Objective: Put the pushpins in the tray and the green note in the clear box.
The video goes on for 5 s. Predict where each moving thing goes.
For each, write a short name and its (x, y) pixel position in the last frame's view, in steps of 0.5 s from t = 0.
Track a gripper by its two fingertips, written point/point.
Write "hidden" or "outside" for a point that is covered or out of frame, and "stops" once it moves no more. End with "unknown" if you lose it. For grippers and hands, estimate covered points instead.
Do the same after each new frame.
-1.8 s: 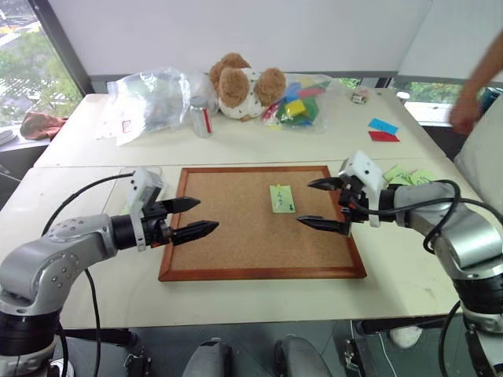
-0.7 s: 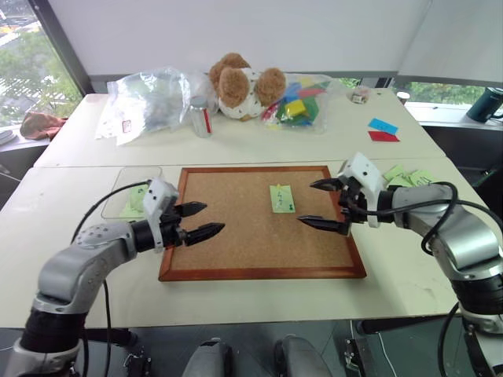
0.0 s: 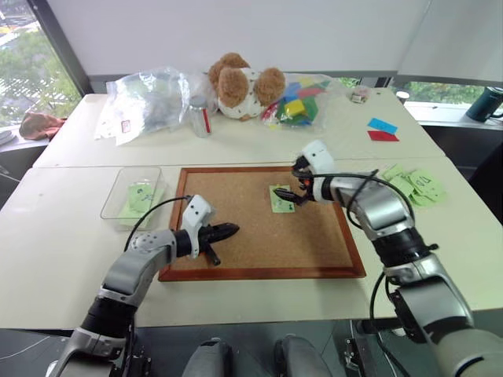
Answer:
yellow pushpin: (278, 186) (277, 186) (304, 177) (331, 167) (349, 179) (344, 188) hidden hidden hidden hidden (342, 192)
green pushpin: (291, 207) (289, 207) (289, 207) (289, 207) (289, 207) (289, 207) (289, 207) (289, 207) (299, 196) (315, 177) (331, 159)
right gripper: (294, 171)/(273, 191) (283, 176)/(270, 189) (307, 170)/(299, 178) (332, 164)/(328, 167) (354, 174)/(345, 177) (360, 174)/(335, 181) (345, 172)/(319, 185) (307, 188)/(294, 200) (299, 190)/(293, 197) (314, 173)/(311, 178) (330, 156)/(329, 158)

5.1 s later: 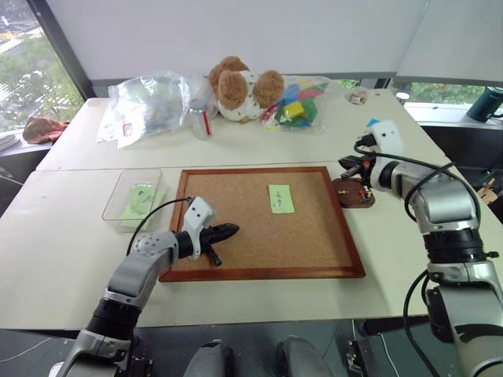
green pushpin: (340, 162) (350, 184) hidden hidden hidden (351, 187) (351, 187) hidden hidden hidden hidden
green paper note: (281, 199) (281, 199) (281, 199) (281, 199) (280, 199) (280, 199) (280, 199) (280, 180) (277, 184) (268, 191) (261, 190)
left gripper: (238, 226)/(240, 228) (238, 226)/(240, 228) (238, 226)/(240, 228) (238, 226)/(240, 228) (237, 226)/(239, 228) (237, 226)/(238, 228) (237, 226)/(238, 228) (237, 226)/(238, 228) (234, 195)/(248, 198) (258, 184)/(271, 178) (274, 180)/(278, 177)
right gripper: (340, 159)/(338, 161) (349, 178)/(344, 181) (344, 164)/(326, 176) (319, 168)/(296, 187) (287, 189)/(275, 201) (277, 200)/(273, 205) (273, 205)/(271, 207) (273, 186)/(272, 188) (273, 190)/(272, 193) (266, 197)/(264, 201) (274, 194)/(272, 197)

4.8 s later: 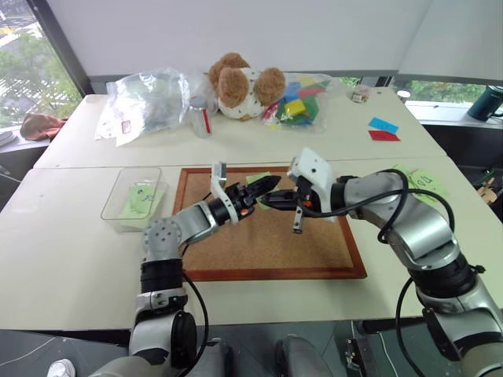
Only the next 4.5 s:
green paper note: (263, 191) (258, 189) (253, 187) (249, 187) (250, 188) (240, 182) (183, 167) (130, 173) (143, 193) (145, 195)
left gripper: (277, 180)/(281, 177) (270, 181)/(274, 178) (263, 182)/(266, 179) (258, 183)/(260, 181) (259, 185)/(261, 183) (248, 179)/(251, 176) (189, 164)/(192, 161) (123, 165)/(139, 164) (126, 164)/(160, 166) (153, 152)/(182, 162)
right gripper: (261, 198)/(259, 201) (294, 188)/(292, 191) (326, 178)/(324, 180) (353, 177)/(351, 179) (349, 180)/(342, 189) (330, 178)/(318, 199) (297, 177)/(286, 210) (285, 184)/(277, 221) (288, 184)/(280, 220) (298, 185)/(289, 221)

